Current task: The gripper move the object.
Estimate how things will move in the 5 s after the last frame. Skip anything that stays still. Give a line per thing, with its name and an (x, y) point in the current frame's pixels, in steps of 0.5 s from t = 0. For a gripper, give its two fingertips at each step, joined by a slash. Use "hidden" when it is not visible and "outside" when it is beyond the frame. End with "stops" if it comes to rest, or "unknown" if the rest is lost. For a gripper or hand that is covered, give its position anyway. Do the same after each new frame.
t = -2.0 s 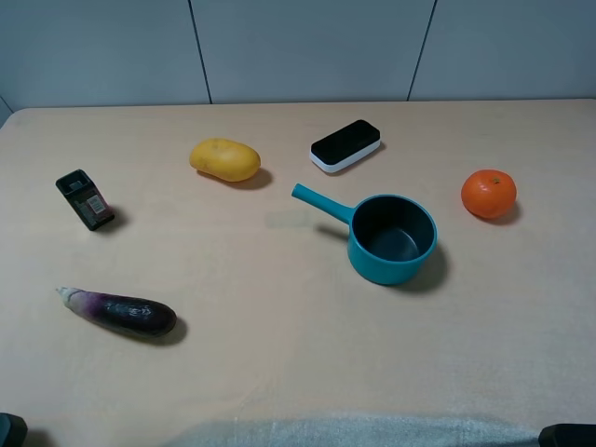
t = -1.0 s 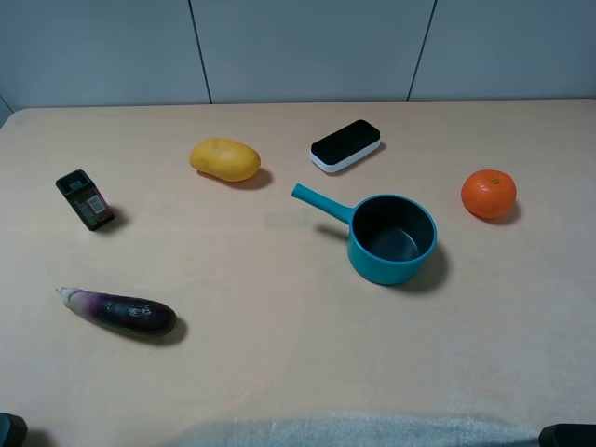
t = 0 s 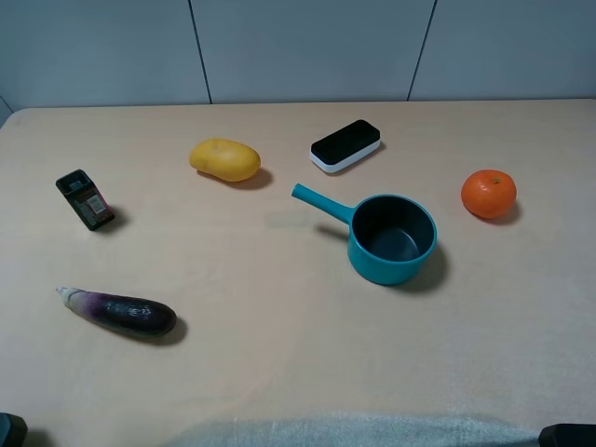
black robot gripper: outside outside outside outside outside outside (13, 161)/(0, 140) (36, 169)/(6, 142) (39, 192)/(11, 163) (59, 191)/(31, 160) (85, 195)/(56, 164)

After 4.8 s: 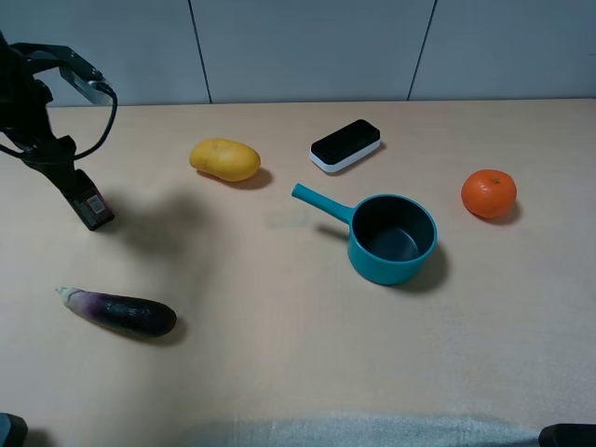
small black container with barcode label: (85, 200) (85, 200) (85, 200) (85, 200) (85, 200) (85, 200) (86, 201) (86, 202) (87, 202) (87, 202) (83, 185)
black robot gripper: (73, 192)/(45, 161) (98, 198)/(68, 167) (104, 211)/(75, 179) (106, 219)/(77, 188) (102, 220)/(74, 189) (100, 219)/(73, 189) (100, 220)/(77, 193) (100, 221)/(80, 198) (100, 221)/(83, 202) (99, 220)/(84, 203) (96, 203)/(80, 187)

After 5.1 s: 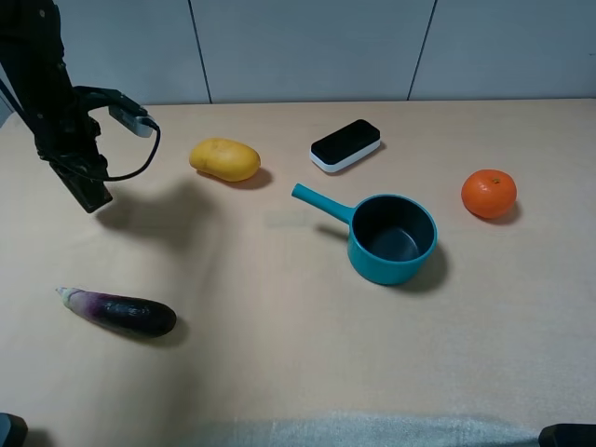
small black container with barcode label: (82, 182) (92, 161) (103, 141) (113, 121) (148, 130) (176, 143) (193, 159) (209, 174) (211, 175) (211, 179) (212, 186)
black robot gripper: (95, 200)/(79, 183) (105, 180)/(90, 163) (115, 160)/(100, 143) (125, 140)/(110, 123) (159, 149)/(143, 132) (186, 161)/(171, 144) (202, 177)/(186, 160) (217, 192)/(202, 175) (219, 193)/(204, 176) (220, 195)/(203, 175) (221, 199)/(199, 173)

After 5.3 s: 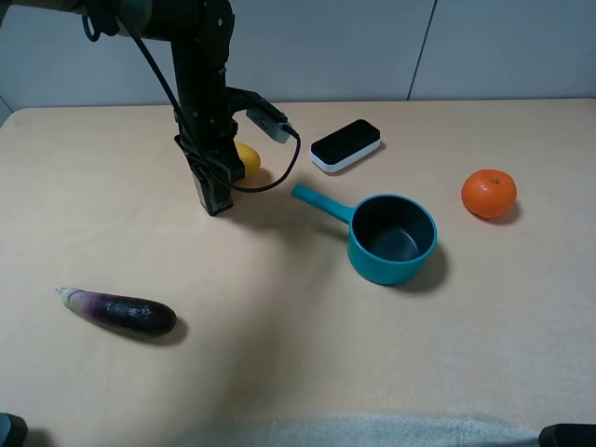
black robot gripper: (222, 201)/(197, 172) (221, 204)/(193, 172) (220, 205)/(187, 170) (218, 182)/(184, 142) (200, 128)/(159, 88) outside outside outside outside outside outside

